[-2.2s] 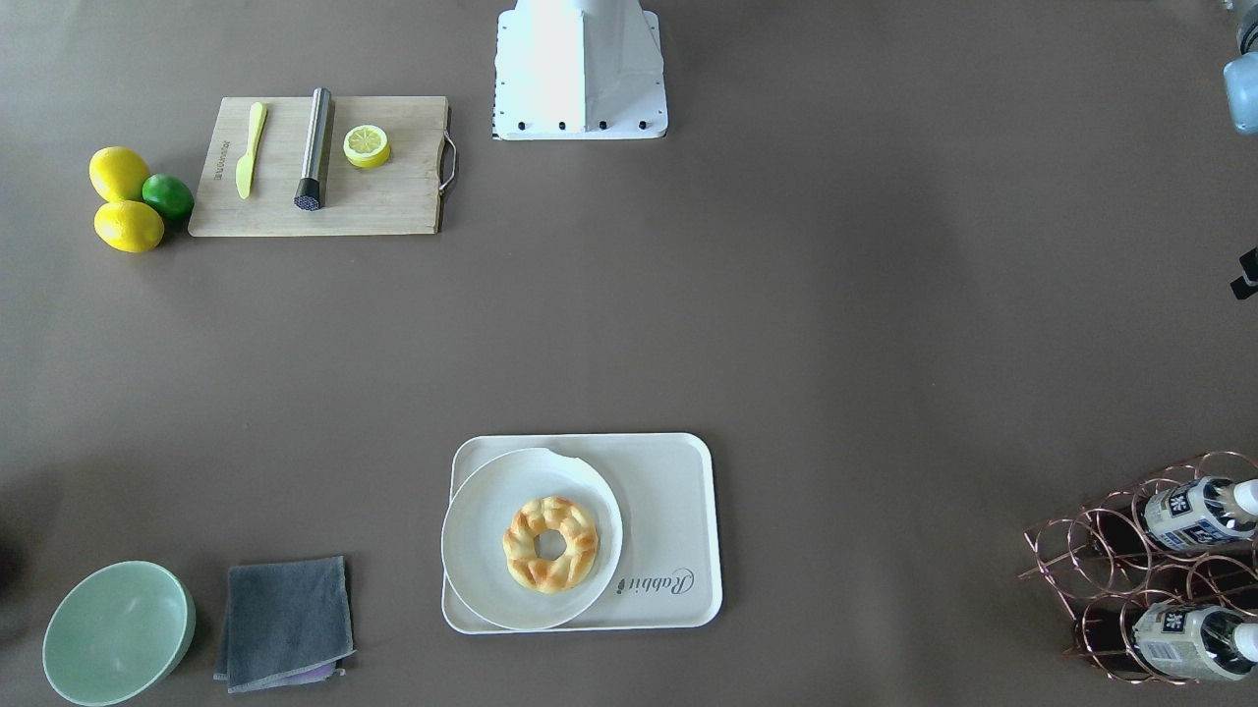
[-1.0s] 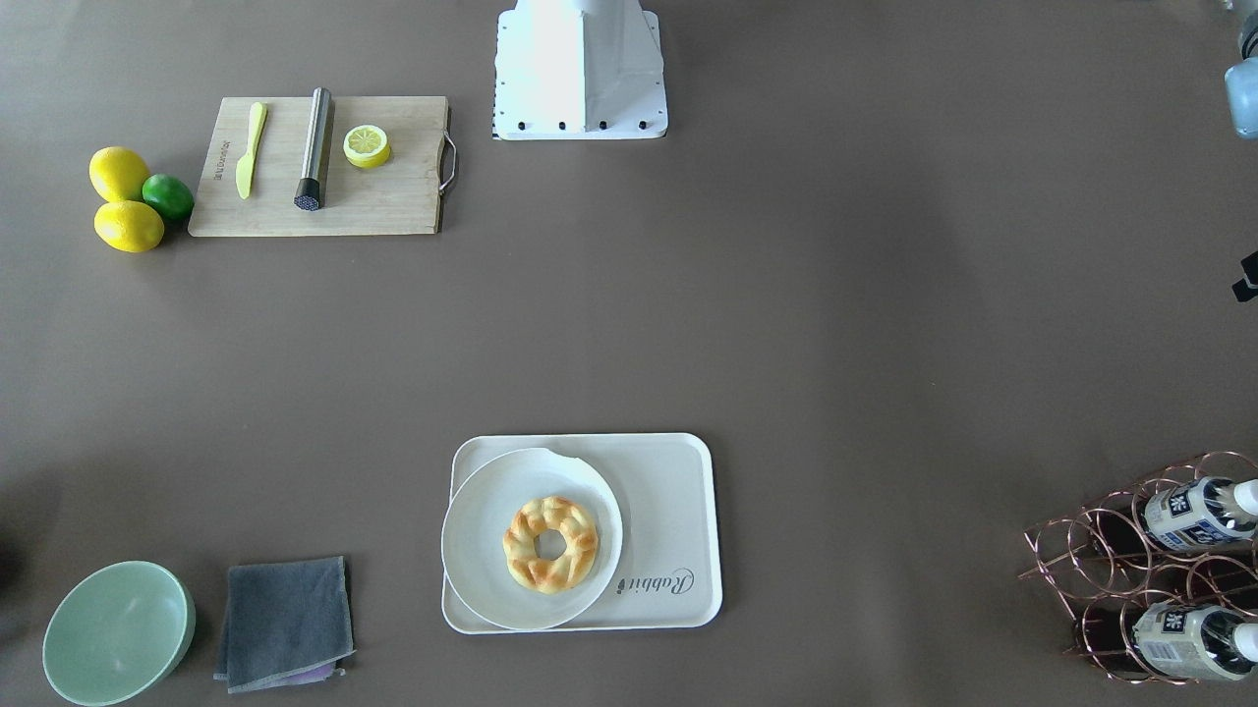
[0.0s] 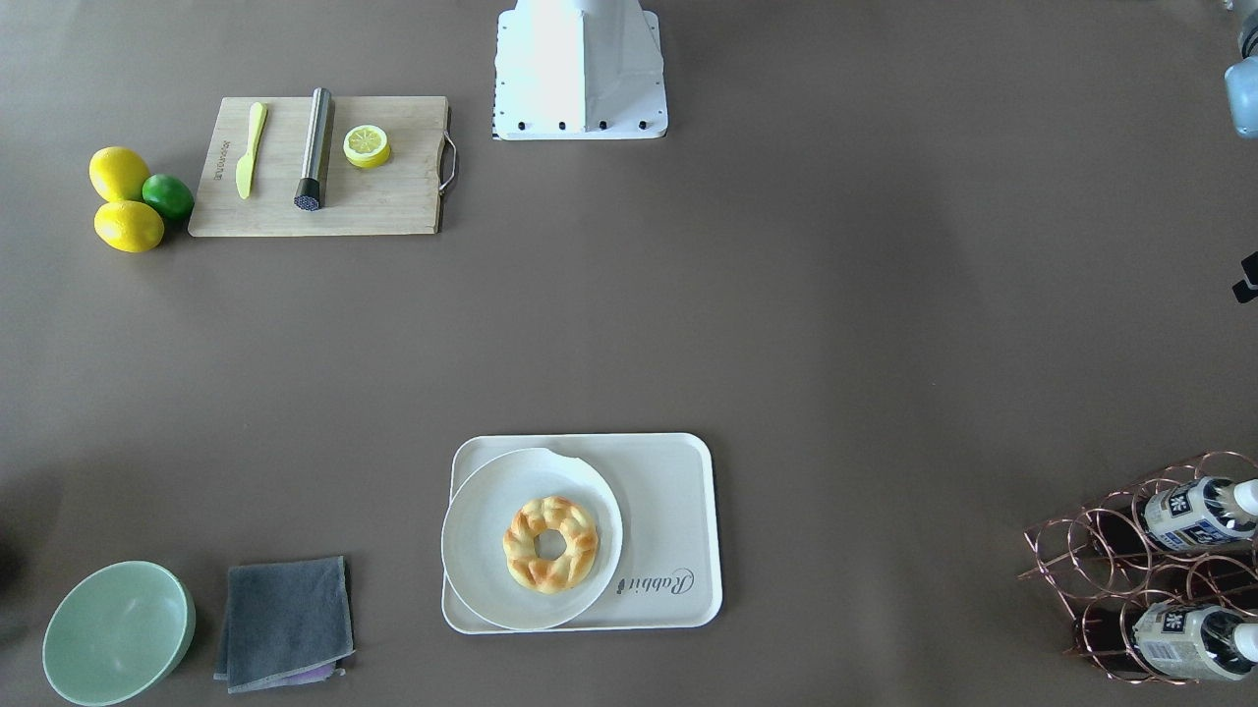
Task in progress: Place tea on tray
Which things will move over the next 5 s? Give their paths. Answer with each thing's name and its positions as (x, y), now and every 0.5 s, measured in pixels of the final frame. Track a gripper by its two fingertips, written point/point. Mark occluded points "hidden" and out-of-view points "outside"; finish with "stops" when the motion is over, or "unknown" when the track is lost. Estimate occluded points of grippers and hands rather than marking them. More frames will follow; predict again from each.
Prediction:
robot's left gripper: outside/(1245, 294) outside/(1246, 294) outside/(1246, 294) outside/(1246, 296) outside/(1246, 300) outside outside outside/(1232, 343) outside/(1200, 419) outside/(1226, 470) outside/(1229, 508)

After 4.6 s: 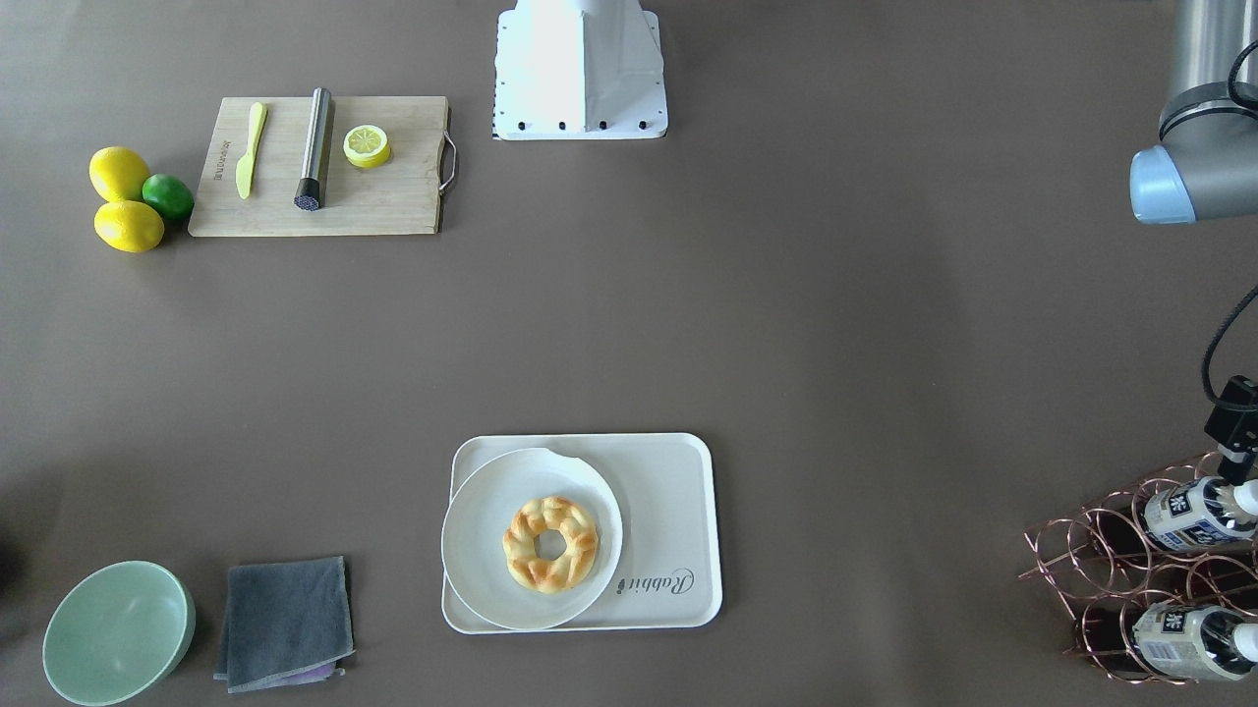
tea bottle with white cap: (1177, 517) (1177, 517) (1177, 517) (1179, 517) (1186, 516) (1223, 507) (1245, 491) (1222, 454) (1168, 417) (955, 382) (767, 329)
robot's left gripper: outside/(1228, 479) outside/(1226, 509) outside/(1213, 505) outside/(1211, 500) outside/(1230, 505) outside outside outside outside (1030, 342)/(991, 345) (807, 289)/(771, 292)

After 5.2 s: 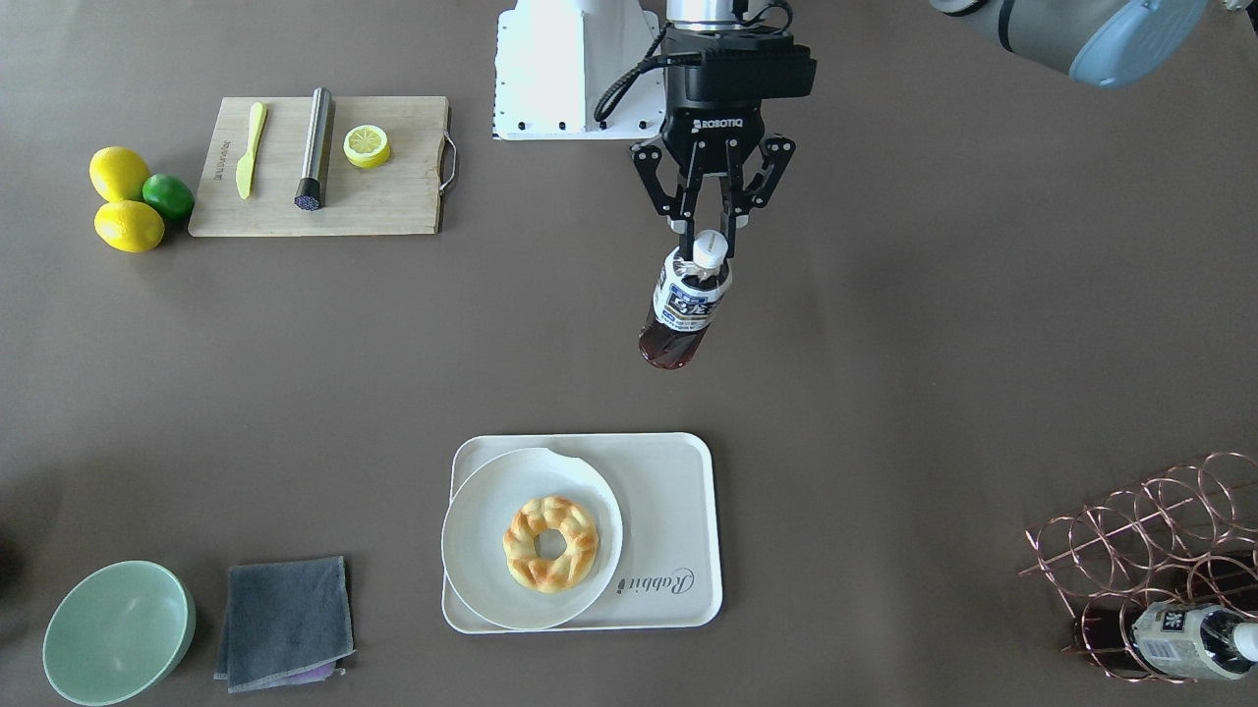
tea bottle with white cap: (684, 304) (625, 290) (576, 279) stops
robot's left gripper: (725, 256)/(691, 259) (618, 223)/(586, 224) (590, 221)/(560, 223) (591, 220)/(562, 221) (593, 222)/(563, 223) (621, 213)/(542, 216) (659, 203)/(574, 200) (816, 257)/(725, 255) (1018, 310)/(925, 320) (1237, 362)/(1138, 367) outside
robot's right gripper: outside outside outside outside outside outside outside outside outside (170, 286)/(86, 284) (308, 285)/(223, 285)

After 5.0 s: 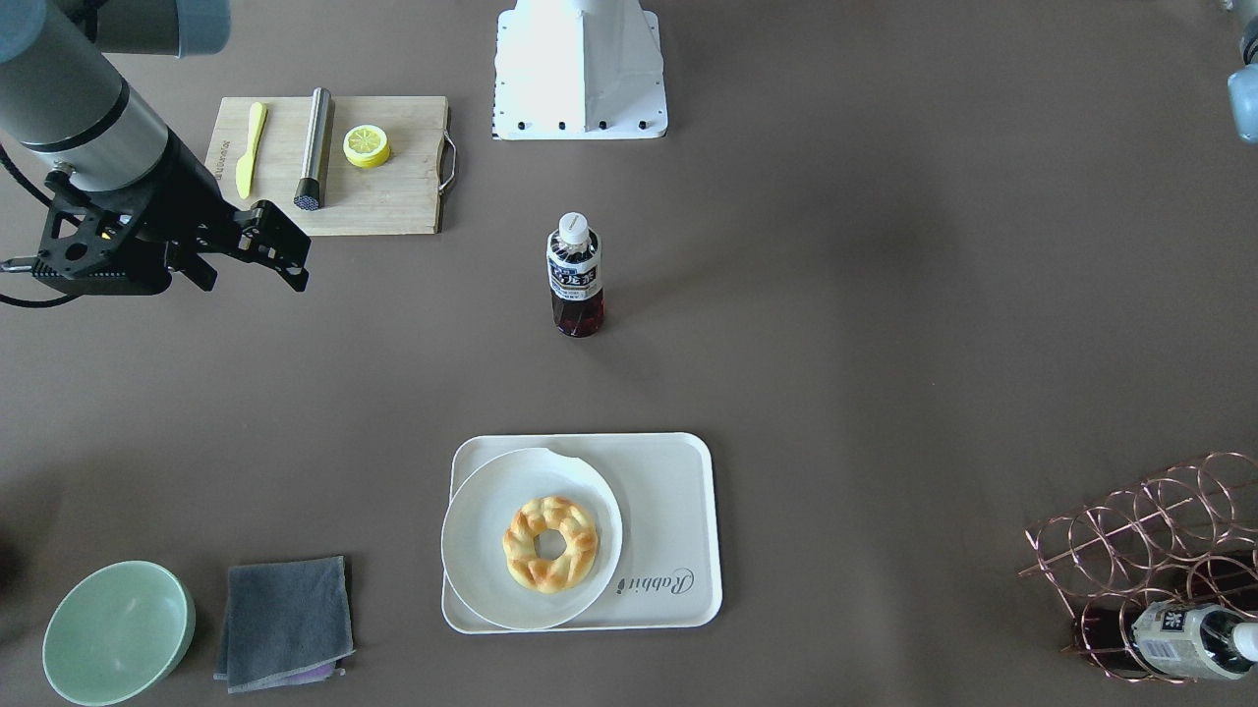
robot's right gripper: (299, 285)/(215, 285) (372, 274)/(288, 276) (445, 250)/(363, 252) (554, 208)/(470, 209) (598, 196)/(514, 195) (600, 238)/(517, 238) (608, 246)/(528, 247) (604, 242)/(530, 244) (606, 237)/(536, 239) (593, 242)/(550, 243) (575, 237)/(544, 236)

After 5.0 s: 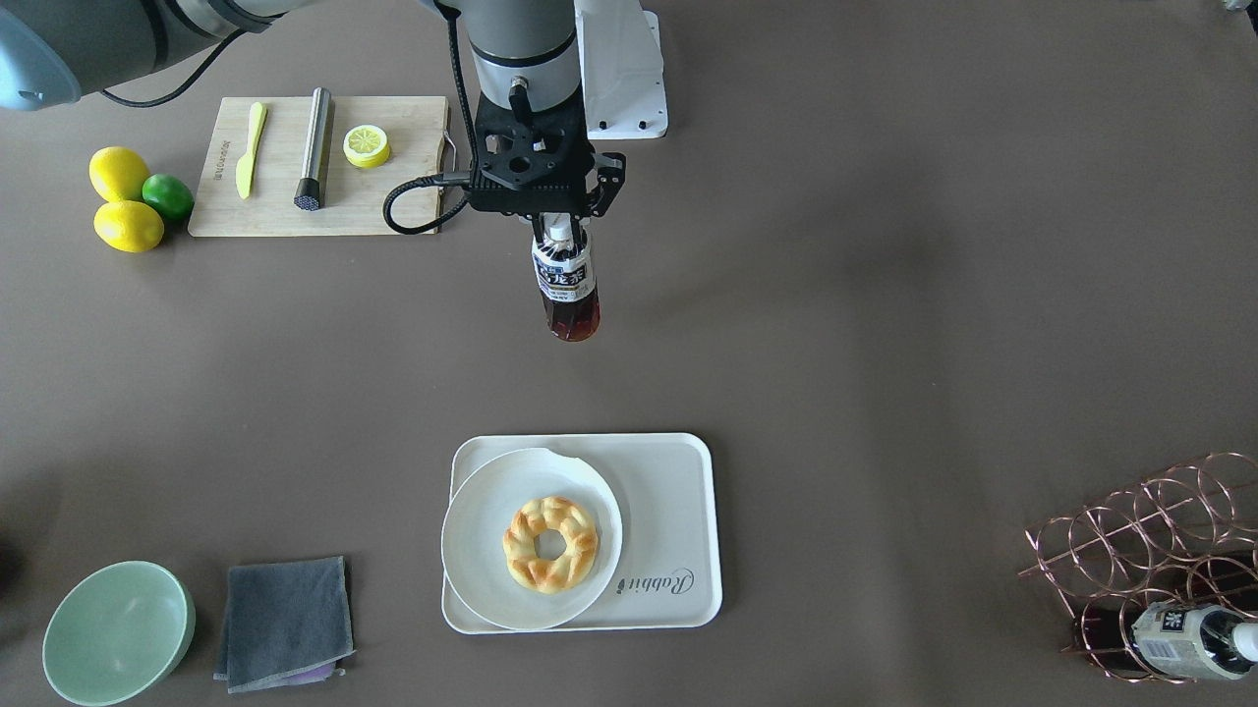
tea bottle with white cap: (566, 277) (598, 315) (648, 392) (662, 466) (666, 495) stops
robot's right gripper: (575, 239)/(544, 239) (623, 272)/(588, 269) (674, 355)/(638, 352) (689, 453)/(653, 450) (694, 472)/(660, 470) (693, 470)/(659, 468) (699, 473)/(650, 469) (735, 460)/(638, 455) (720, 327)/(617, 316) (533, 177)/(429, 158) (165, 211)/(39, 204)

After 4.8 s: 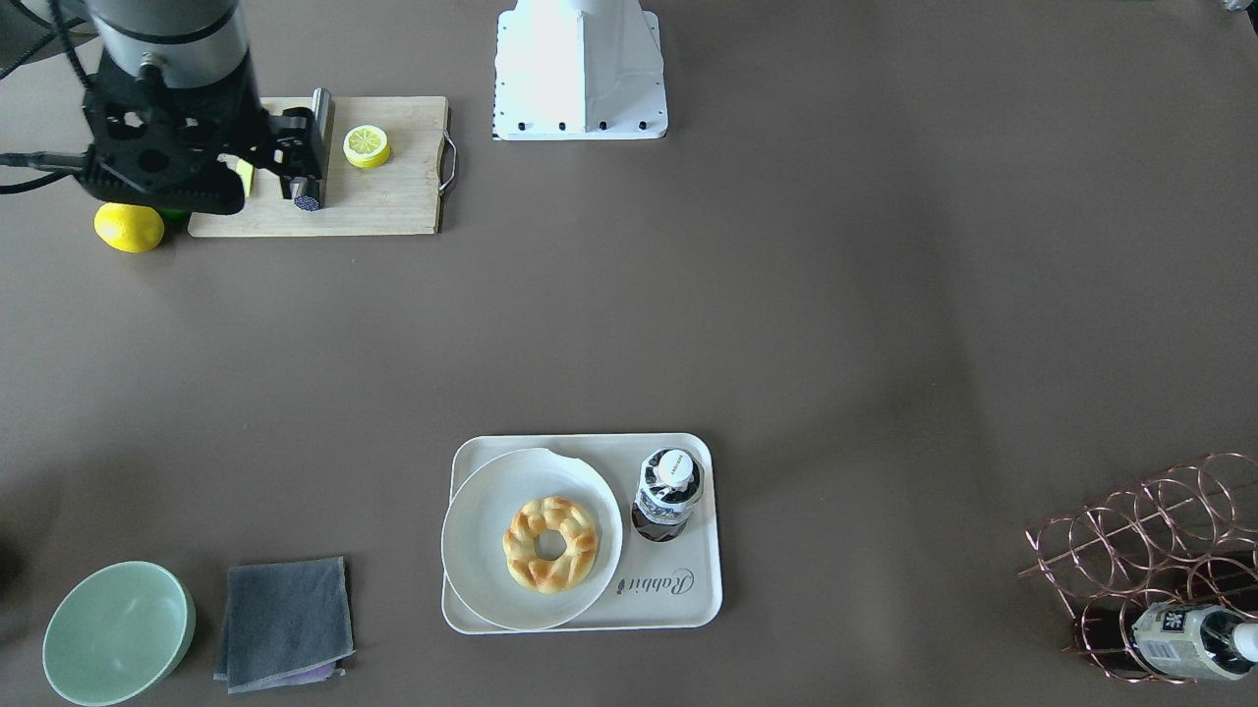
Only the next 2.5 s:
robot's right gripper: (288, 189)/(174, 175) outside outside outside outside outside

